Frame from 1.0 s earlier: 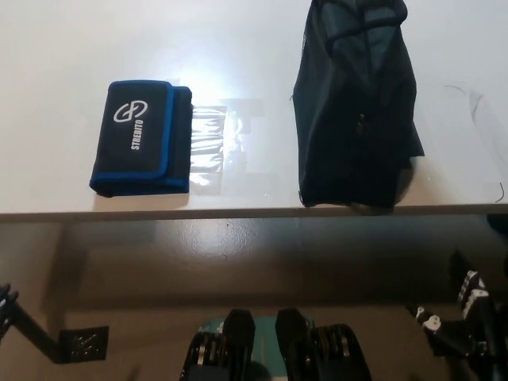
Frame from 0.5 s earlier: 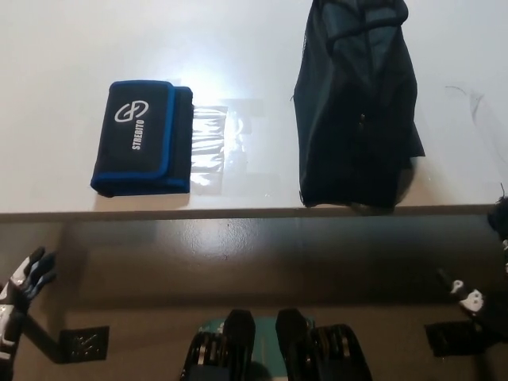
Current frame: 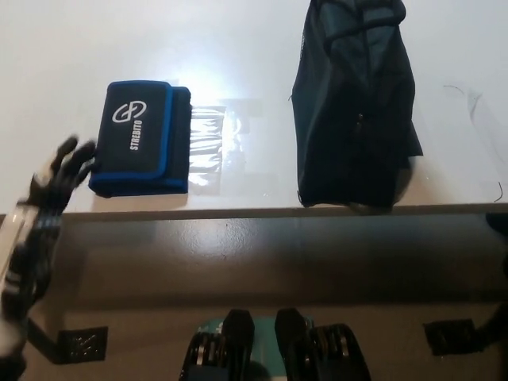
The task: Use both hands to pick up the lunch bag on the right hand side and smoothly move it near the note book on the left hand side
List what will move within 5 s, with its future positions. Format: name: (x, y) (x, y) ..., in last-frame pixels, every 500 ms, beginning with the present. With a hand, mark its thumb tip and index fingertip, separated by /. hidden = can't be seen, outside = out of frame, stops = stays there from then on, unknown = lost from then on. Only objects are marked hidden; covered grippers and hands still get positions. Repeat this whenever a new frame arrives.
dark fabric lunch bag: (356, 102) (356, 102) (356, 102) (356, 102) (356, 102) (356, 102) (338, 97) (303, 93) (269, 92) (248, 91) (230, 91)
left robot hand: (75, 139)/(93, 145) (148, 30)/(171, 39) (232, 0)/(268, 0) (283, 0)/(315, 0) (254, 2)/(278, 24) (309, 38)/(321, 51) (300, 38)/(312, 47) (265, 32)/(281, 40) (221, 15)/(241, 28) (194, 13)/(216, 27) (170, 20)/(192, 32)
right robot hand: outside outside (487, 60)/(498, 28) (416, 47)/(451, 10) (412, 57)/(442, 17) (395, 70)/(425, 28) (364, 66)/(394, 24) (322, 60)/(351, 18) (287, 56)/(313, 18) (265, 50)/(287, 15) (244, 44)/(264, 14)

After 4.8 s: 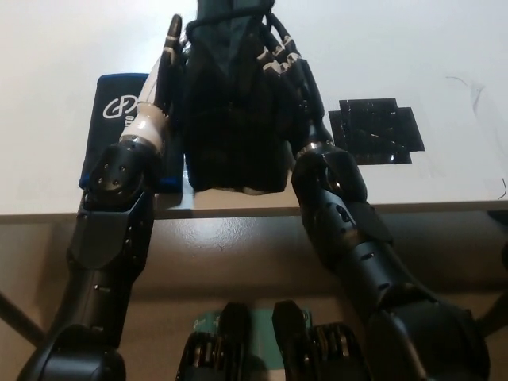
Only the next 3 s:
dark fabric lunch bag: (235, 90) (223, 92) (223, 92) (228, 93) stops
left robot hand: (177, 16)/(198, 29) (161, 27)/(182, 37) (149, 37)/(170, 45) (128, 32)/(144, 33) (90, 61)/(106, 47) (34, 163)/(57, 141) (3, 262)/(15, 242)
right robot hand: (250, 44)/(271, 13) (234, 44)/(254, 15) (232, 53)/(256, 24) (272, 52)/(311, 12) (352, 74)/(396, 21) (427, 158)/(468, 101) (447, 244)/(487, 189)

